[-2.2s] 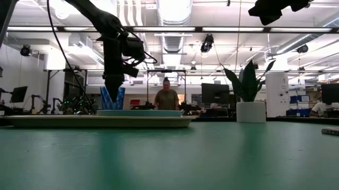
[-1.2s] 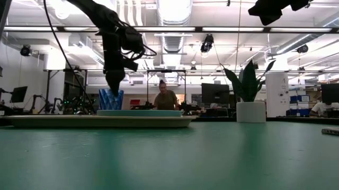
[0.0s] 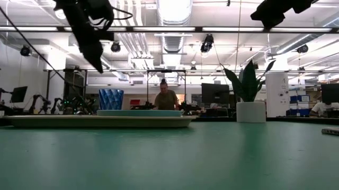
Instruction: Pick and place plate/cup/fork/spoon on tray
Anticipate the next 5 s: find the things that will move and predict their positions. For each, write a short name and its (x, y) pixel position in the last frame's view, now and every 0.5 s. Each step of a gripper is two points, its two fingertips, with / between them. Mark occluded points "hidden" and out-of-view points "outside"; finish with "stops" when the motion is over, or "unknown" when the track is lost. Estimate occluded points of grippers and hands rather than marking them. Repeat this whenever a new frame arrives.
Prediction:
left gripper: (101, 73)/(102, 73) (100, 96)/(101, 96) (101, 101)/(103, 101) (95, 106)/(97, 105) (93, 108)/(95, 108) (102, 102)/(104, 101) (114, 93)/(115, 92) (131, 79)/(133, 78) (132, 93)/(134, 92) (127, 109)/(128, 108) (130, 107)/(132, 106)
right gripper: (267, 30)/(269, 30) (265, 26)/(266, 26) (265, 26)/(266, 26) (265, 26)/(266, 26) (265, 27)/(267, 27) (265, 28)/(267, 28) (266, 29)/(268, 29) (265, 30)/(267, 30) (261, 29)/(263, 29) (258, 27)/(261, 27) (238, 5)/(252, 19)

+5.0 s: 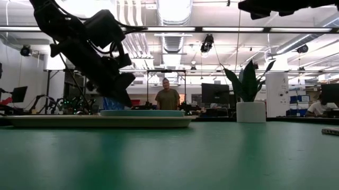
left gripper: (130, 107)/(132, 106) (131, 107)/(132, 106) (125, 89)/(126, 88) (104, 65)/(105, 64) (94, 53)/(95, 52) (94, 57)/(95, 55) (95, 66)/(96, 64) (95, 77)/(96, 75) (94, 89)/(95, 88) (91, 100)/(94, 99) (86, 108)/(91, 108)
right gripper: (238, 5)/(252, 19) (242, 2)/(253, 21) (247, 13)/(252, 27) (246, 29)/(247, 33) (255, 29)/(255, 31) (271, 11)/(272, 13) (278, 2)/(283, 33) (278, 2)/(281, 40) stops

